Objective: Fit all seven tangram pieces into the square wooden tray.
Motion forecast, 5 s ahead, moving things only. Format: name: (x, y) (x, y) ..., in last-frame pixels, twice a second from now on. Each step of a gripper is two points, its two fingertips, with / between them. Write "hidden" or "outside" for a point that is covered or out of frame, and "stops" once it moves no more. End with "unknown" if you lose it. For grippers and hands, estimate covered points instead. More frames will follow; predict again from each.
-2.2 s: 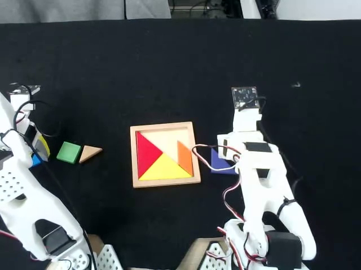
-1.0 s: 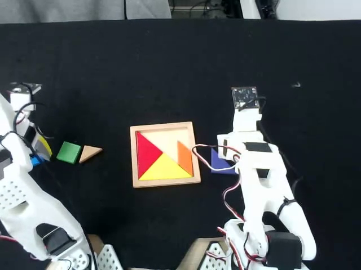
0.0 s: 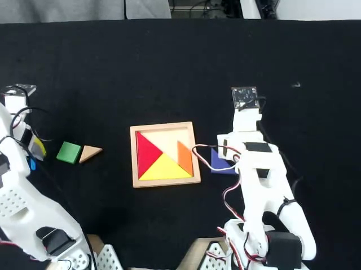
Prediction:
small blue triangle: (33, 157) (37, 156) (45, 152) (120, 122) (164, 136) (159, 135) (155, 134) (153, 133) (152, 132) (152, 133) (152, 136)
left gripper: (43, 158)/(24, 154) (40, 154)/(27, 152) (48, 150)/(36, 147) (122, 128)/(113, 119) (160, 141)/(158, 130) (156, 139)/(155, 129) (151, 139)/(150, 128) (149, 135)/(147, 124) (151, 125)/(148, 117) (152, 125)/(147, 118) (156, 131)/(152, 123)
right gripper: (240, 155)/(250, 154) (240, 155)/(250, 154) (240, 155)/(250, 154) (250, 155)/(261, 155) (263, 157)/(274, 158) stops

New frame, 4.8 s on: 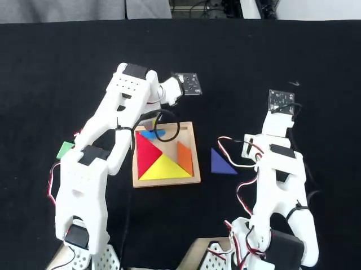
left gripper: (151, 129)/(147, 121) (164, 134)/(160, 125) (158, 135)/(154, 126) (152, 137)/(148, 127) (155, 91)/(143, 83) (100, 59)/(78, 63) (65, 121)/(41, 127) (65, 150)/(41, 154) (78, 148)/(47, 153) (77, 150)/(51, 150) (72, 152)/(50, 147)
right gripper: (263, 157)/(274, 158) (263, 157)/(274, 158) (263, 157)/(274, 158) (263, 157)/(274, 158) (263, 157)/(274, 158) (263, 157)/(274, 158) (257, 157)/(268, 157) (255, 156)/(265, 156) (254, 156)/(265, 156) stops

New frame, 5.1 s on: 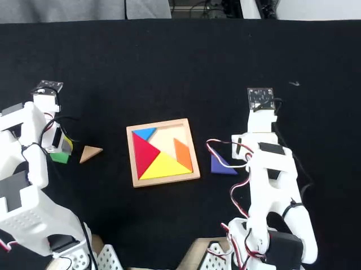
green square: (61, 152) hidden (58, 148) (58, 148) (58, 148) (61, 146) (73, 142) (109, 142) (161, 144) (157, 137) (160, 139)
left gripper: (71, 152)/(50, 146) (86, 138)/(70, 135) (68, 150)/(46, 144) (69, 150)/(47, 143) (70, 150)/(48, 142) (74, 149)/(51, 140) (87, 144)/(63, 135) (123, 146)/(99, 135) (174, 152)/(152, 138) (170, 145)/(148, 132) (173, 145)/(149, 132)
right gripper: (252, 156)/(262, 156) (252, 156)/(262, 156) (252, 156)/(262, 156) (252, 156)/(262, 156) (252, 157)/(262, 157) (251, 157)/(262, 157) (250, 157)/(260, 157) (253, 157)/(264, 157) (259, 157)/(270, 158) stops

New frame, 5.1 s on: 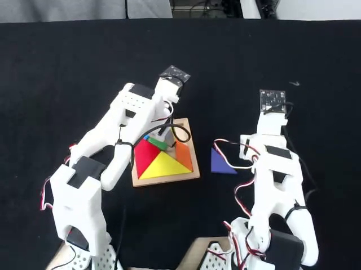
left gripper: (173, 145)/(149, 132) (179, 130)/(156, 120) (169, 133)/(148, 123) (144, 142)/(125, 131) (119, 150)/(102, 138) (94, 159)/(79, 146) (95, 159)/(82, 146) (92, 159)/(85, 146) (94, 162)/(85, 147) (94, 161)/(86, 147) (94, 159)/(87, 146)

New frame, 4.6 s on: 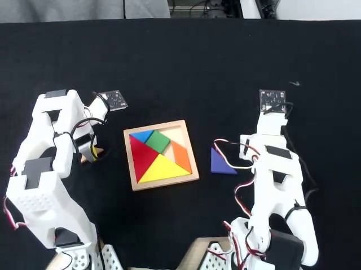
small tan triangle: (90, 153) (90, 152) (126, 150) (162, 148) (164, 150) (166, 152) stops
left gripper: (94, 160)/(86, 147) (94, 159)/(87, 146) (132, 151)/(121, 145) (169, 143)/(156, 144) (170, 146)/(157, 147) (172, 148)/(158, 150) (174, 150)/(158, 152) (180, 146)/(159, 150) (179, 139)/(159, 143) (142, 119)/(120, 124) (87, 141)/(67, 146)
right gripper: (259, 157)/(270, 158) (259, 157)/(270, 158) (259, 157)/(270, 158) (259, 157)/(270, 158) (259, 157)/(270, 158) (259, 157)/(270, 158) (259, 157)/(270, 158) (259, 157)/(270, 158) (259, 157)/(270, 158) (257, 157)/(267, 157) (239, 161)/(251, 156)

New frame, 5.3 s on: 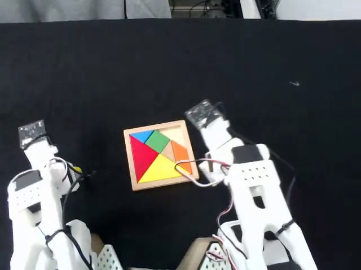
right gripper: (220, 167)/(234, 157) (215, 173)/(230, 160) (214, 172)/(229, 160) (214, 172)/(227, 160) (214, 167)/(226, 156) (213, 163)/(226, 152) (215, 161)/(227, 151) (203, 164)/(215, 153) (207, 159)/(220, 148) (212, 155)/(225, 145) (216, 153)/(229, 143)

